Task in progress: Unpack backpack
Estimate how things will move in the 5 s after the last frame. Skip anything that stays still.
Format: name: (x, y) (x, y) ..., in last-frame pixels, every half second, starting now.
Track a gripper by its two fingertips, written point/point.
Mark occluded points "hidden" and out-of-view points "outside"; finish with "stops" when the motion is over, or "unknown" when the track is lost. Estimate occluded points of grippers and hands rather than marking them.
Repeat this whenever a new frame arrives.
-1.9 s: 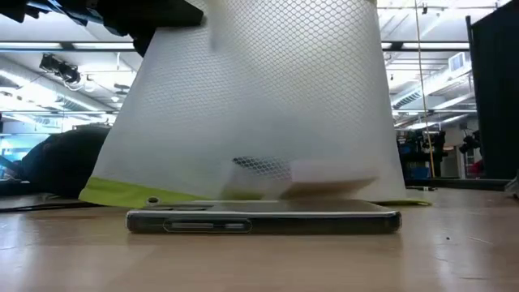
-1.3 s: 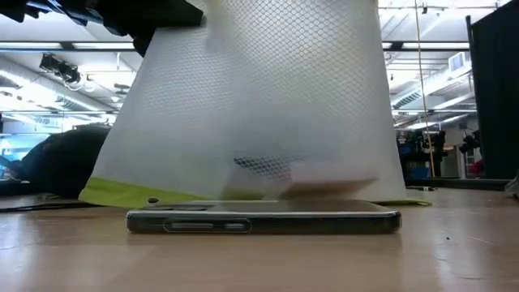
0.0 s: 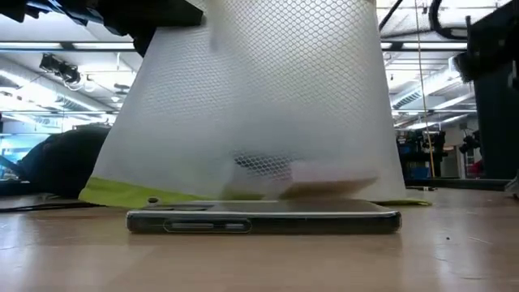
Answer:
white mesh pouch with green trim: (255, 93) (255, 93) (255, 93) (255, 93) (255, 93) (255, 96) (255, 101) (255, 105) stops
dark rectangular case: hidden (503, 154) (443, 66) (340, 6) (300, 10) (300, 47) (298, 100) (295, 152) stops
pink note pad: (328, 180) (328, 180) (328, 180) (328, 180) (328, 180) (324, 182) (316, 185) (308, 188) stops
dark pens: (268, 166) (268, 165) (268, 165) (269, 164) (269, 164) (264, 166) (256, 171) (247, 175) stops
right gripper: outside (499, 134)/(515, 138) (434, 58)/(447, 65) outside outside outside outside outside outside outside outside

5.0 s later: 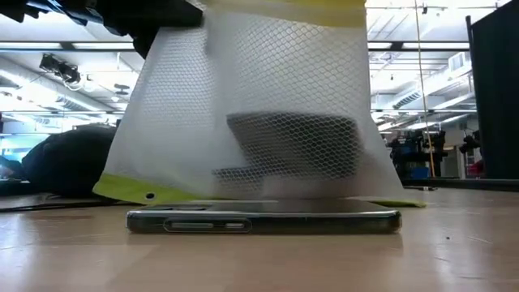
left gripper: (203, 18)/(201, 23) (204, 17)/(203, 22) (203, 15)/(201, 19) (204, 12)/(202, 17) (205, 9)/(204, 14) (207, 10)/(205, 15) stops
right gripper: outside outside outside outside outside outside outside outside outside (253, 39)/(270, 45) (225, 49)/(243, 57)

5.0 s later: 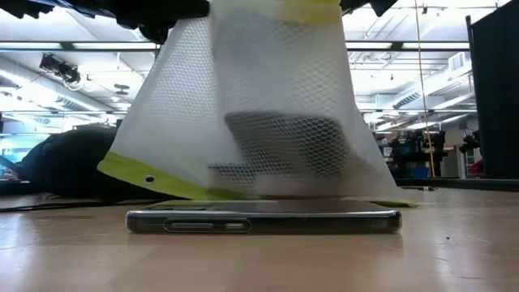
white mesh pouch with green trim: (255, 102) (255, 103) (257, 105) (262, 92) (261, 88) (252, 101) (176, 115) (158, 120) (194, 147) (362, 167) (427, 183)
dark rectangular case: (289, 150) (289, 152) (290, 148) (312, 107) (318, 92) (317, 104) (274, 145) (267, 159) (303, 178) (455, 191) (491, 196)
pink note pad: (300, 186) (300, 187) (301, 185) (300, 165) (291, 148) (290, 150) (281, 159) (286, 163) (312, 172) hidden hidden
dark pens: (242, 174) (242, 174) (243, 174) (242, 135) (237, 111) (235, 117) hidden hidden hidden hidden hidden
left gripper: (209, 7)/(208, 12) (208, 9)/(207, 14) (211, 13)/(209, 18) outside outside (166, 0)/(162, 3) (150, 0)/(146, 3) (123, 0)/(119, 3) (129, 10)/(125, 8) (166, 5)/(159, 6) (163, 43)/(158, 46)
right gripper: (225, 49)/(243, 57) (251, 28)/(264, 34) (345, 12)/(357, 8) outside outside (468, 20)/(473, 24) outside (261, 36)/(269, 43) (250, 134)/(274, 142) (403, 158)/(428, 163) (427, 113)/(435, 117)

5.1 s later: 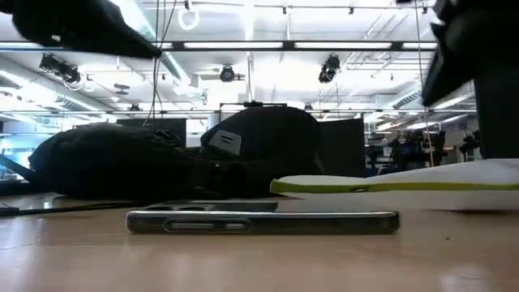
black backpack: (178, 158) (178, 158) (182, 157) (187, 155) (191, 150) (191, 131) (190, 116) (190, 119) (189, 122) stops
left gripper: (161, 54)/(156, 56) (104, 118)/(121, 112) (103, 127)/(121, 121) (116, 121)/(130, 117) (126, 116)/(138, 114) outside outside outside outside outside outside
right gripper: (423, 102)/(427, 106) (345, 91)/(351, 96) (322, 87)/(327, 92) (312, 84)/(317, 89) (295, 76)/(300, 81) (248, 45)/(255, 49) (210, 22)/(218, 26) (206, 30)/(214, 34) (203, 39)/(211, 43) (206, 49)/(214, 53) (209, 54)/(217, 58)

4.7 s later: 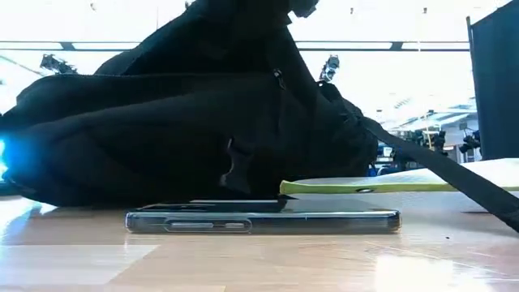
black backpack: (191, 123) (194, 124) (197, 124) (182, 127) (168, 129) (165, 128) stops
left gripper: outside outside (4, 140)/(34, 130) (4, 126)/(38, 115) outside outside (96, 19)/(127, 13) (74, 50)/(112, 41) (45, 92)/(80, 83) (47, 112)/(69, 105) (50, 106)/(60, 103)
right gripper: (207, 53)/(215, 57) (210, 54)/(218, 58) (214, 56)/(222, 60) (222, 62)/(230, 66) (234, 67)/(242, 71) (232, 62)/(240, 66) (223, 53)/(231, 57) (221, 52)/(230, 56) (221, 51)/(230, 55) (222, 52)/(230, 56) (235, 60)/(243, 64)

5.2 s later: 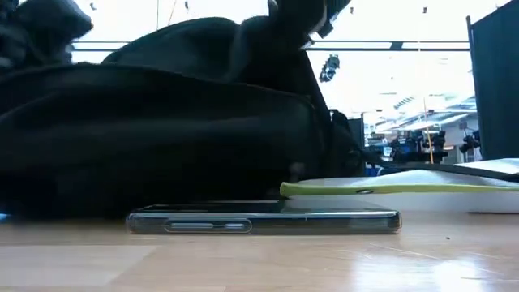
white mesh pouch with green trim: (440, 186) (440, 188) (440, 187) (442, 188) (444, 188) (444, 188) (444, 188) (444, 188) (444, 188) (444, 186) (426, 186)
black backpack: (162, 127) (162, 114) (199, 85) (174, 99) (152, 110) (146, 112) stops
smartphone in clear case: (264, 218) (273, 223) stops
left gripper: (49, 101)/(57, 99) outside outside outside (65, 69)/(71, 68) (81, 53)/(88, 53) stops
right gripper: (243, 65)/(251, 69) outside outside outside (261, 51)/(275, 54) (335, 31)/(343, 29) (425, 120)/(450, 116) (389, 133)/(446, 118) (430, 181)/(492, 221) (435, 152)/(478, 195) (444, 177)/(456, 207)

